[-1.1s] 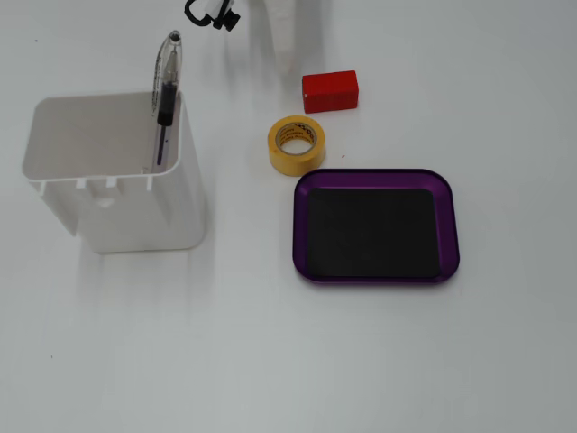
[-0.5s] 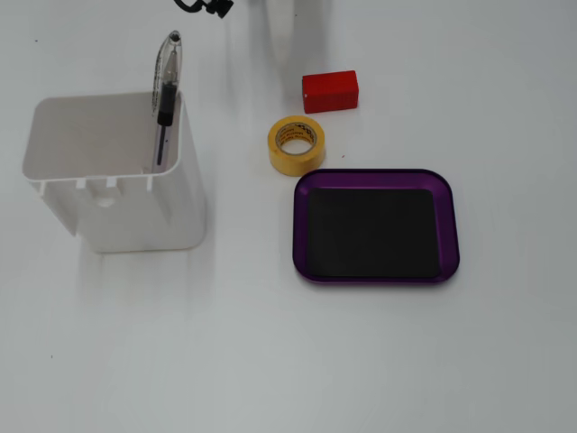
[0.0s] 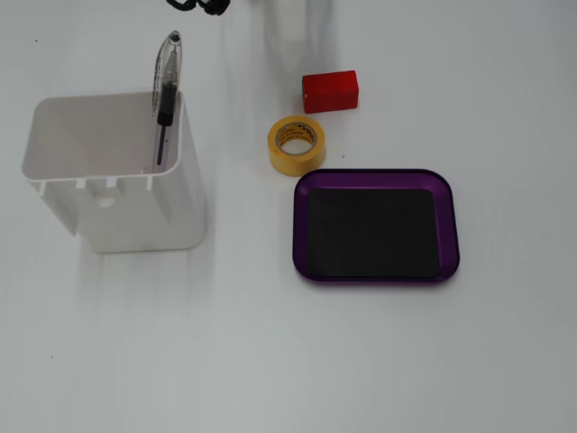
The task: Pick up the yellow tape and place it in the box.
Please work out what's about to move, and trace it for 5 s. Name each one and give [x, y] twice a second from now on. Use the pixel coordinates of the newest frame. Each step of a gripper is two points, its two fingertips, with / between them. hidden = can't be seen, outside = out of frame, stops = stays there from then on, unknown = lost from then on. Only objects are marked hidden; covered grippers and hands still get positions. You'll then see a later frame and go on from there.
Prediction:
yellow tape roll: [297, 145] [297, 145] [295, 143] [306, 139] [363, 146] [368, 199] [369, 211] [370, 221] stops
white robot gripper: [292, 65]/[288, 52] [295, 128]/[290, 103] [293, 144]/[290, 121] [302, 136]/[301, 121] [358, 142]/[356, 126] [365, 174]/[361, 159] [372, 89]/[356, 77] [367, 30]/[345, 20] [313, 72]/[305, 63] [280, 92]/[280, 85] [277, 79]/[278, 74]

